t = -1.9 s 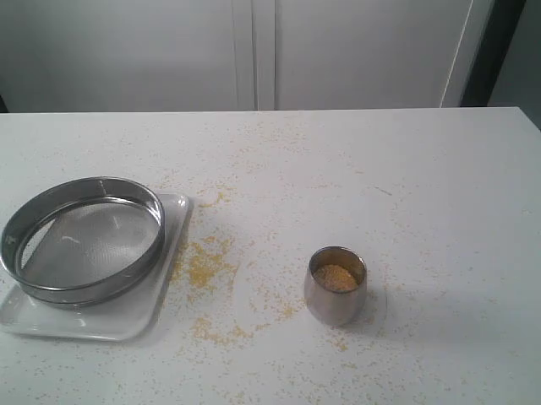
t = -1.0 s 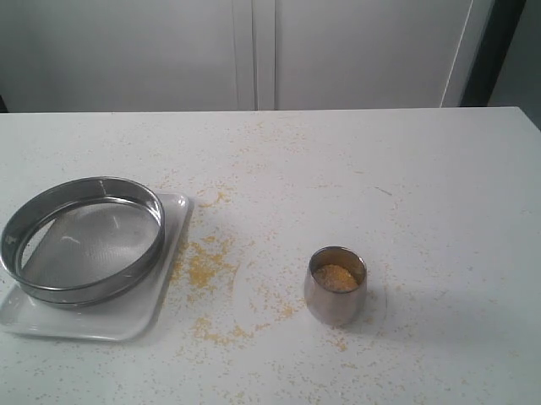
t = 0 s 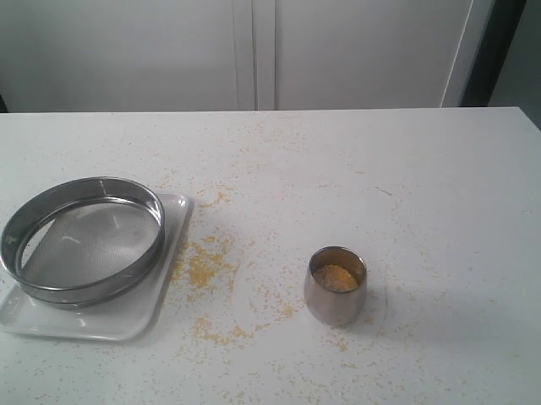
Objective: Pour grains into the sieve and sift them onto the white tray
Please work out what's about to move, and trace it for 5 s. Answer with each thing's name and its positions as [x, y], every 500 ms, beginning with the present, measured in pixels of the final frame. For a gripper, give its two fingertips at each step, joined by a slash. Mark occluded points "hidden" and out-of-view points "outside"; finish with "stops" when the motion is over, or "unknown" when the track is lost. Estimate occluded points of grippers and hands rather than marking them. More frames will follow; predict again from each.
robot's right gripper: outside outside [539, 237]/[539, 237] [460, 278]/[460, 278] [386, 313]/[386, 313] [357, 304]/[409, 273] [343, 308]/[393, 267] [331, 327]/[369, 268] [306, 329]/[337, 267] [301, 314]/[331, 256] [305, 306]/[329, 262]

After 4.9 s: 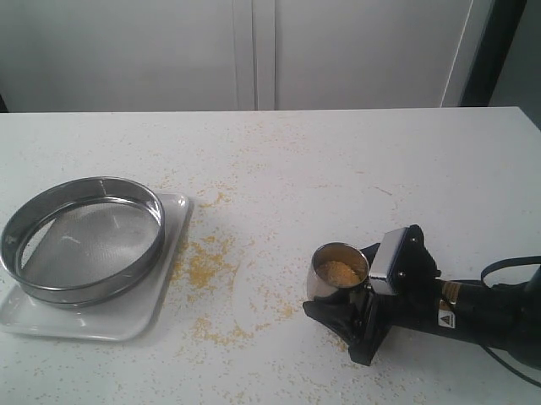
steel cup: [338, 281] [340, 265] [333, 244] [294, 209] [249, 172] [190, 145] [156, 139] [146, 132] [136, 125] [148, 163] [156, 173]
yellow and white grains: [339, 276] [340, 260] [334, 240] [295, 205] [251, 168] [192, 141] [157, 134] [147, 127] [136, 120] [146, 156] [153, 168]
robot's right gripper: [305, 306]/[329, 262] [305, 305]/[329, 263] [305, 260]/[333, 222] [300, 218]/[331, 183] [215, 208]/[248, 165] [157, 177]/[200, 136] [122, 178]/[168, 141] [127, 185]/[172, 148] [107, 177]/[156, 143] [131, 200]/[175, 157] [142, 196]/[183, 152]

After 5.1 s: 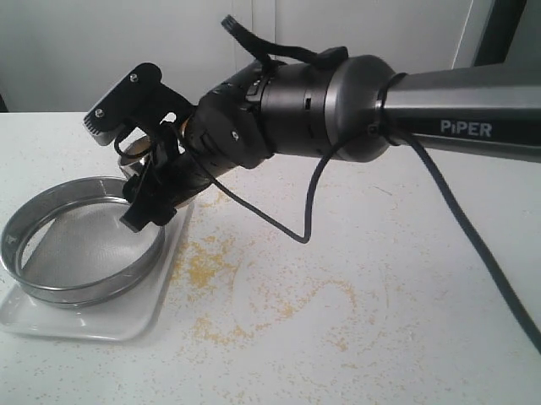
steel cup: [157, 173] [150, 191] [134, 192] [117, 171] [120, 167] [122, 164] [128, 171] [136, 173] [134, 176] [128, 174] [121, 171]
robot's right gripper: [142, 204]/[182, 158] [131, 223]/[171, 177] [118, 227]/[152, 179] [105, 203]/[135, 154] [120, 190]/[138, 137] [115, 189]/[140, 139] [125, 197]/[147, 147] [136, 185]/[137, 129] [143, 188]/[138, 133] [154, 192]/[141, 140] [142, 182]/[124, 130]

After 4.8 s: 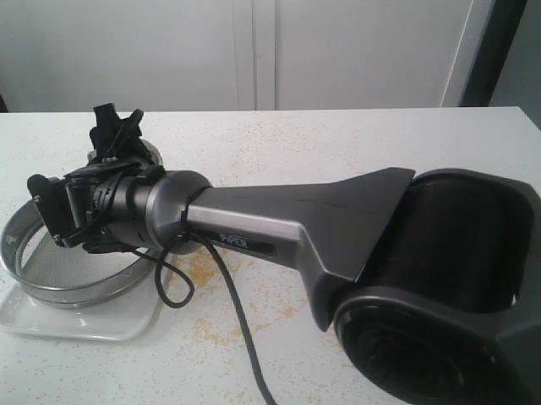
steel cup: [124, 173] [115, 168] [106, 164] [104, 156] [104, 150] [110, 151] [113, 154] [118, 157] [119, 162] [114, 165] [111, 165]
robot's right gripper: [144, 186]/[126, 134] [134, 181]/[115, 129] [125, 175]/[99, 125] [116, 167]/[80, 120] [130, 145]/[84, 104] [137, 155]/[93, 114] [135, 156]/[93, 115] [139, 159]/[102, 115] [139, 164]/[100, 122] [137, 165]/[93, 127] [131, 168]/[90, 127]

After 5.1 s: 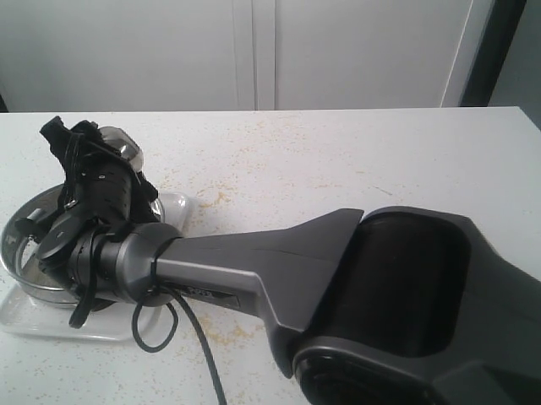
steel cup: [111, 165] [113, 169] [116, 172] [123, 167] [139, 153] [185, 116] [248, 126] [361, 143] [414, 148] [428, 166] [436, 178]
robot's right gripper: [130, 167]/[88, 127] [135, 177]/[104, 129] [124, 211]/[128, 152] [108, 197]/[147, 153] [111, 177]/[160, 148] [157, 143]/[209, 118] [214, 143]/[268, 122] [324, 155]/[378, 144] [379, 155]/[431, 150] [399, 176]/[449, 173] [402, 178]/[451, 178]

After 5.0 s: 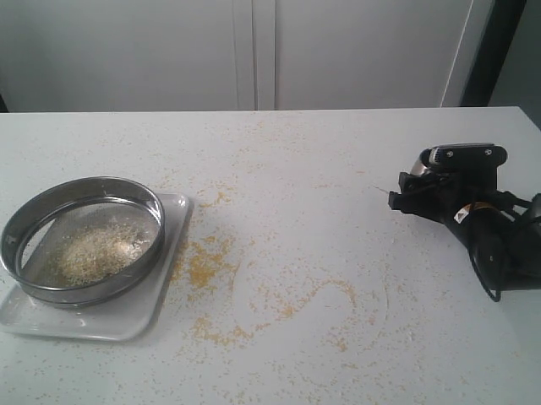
robot's right gripper: [402, 178]/[451, 178] [404, 181]/[452, 182] [410, 179]/[459, 183] [406, 184]/[461, 188] [405, 178]/[464, 177] [409, 160]/[473, 159] [415, 133]/[482, 130] [445, 112]/[458, 112] [479, 89]/[479, 89] [506, 78]/[506, 78] [513, 109]/[513, 109]

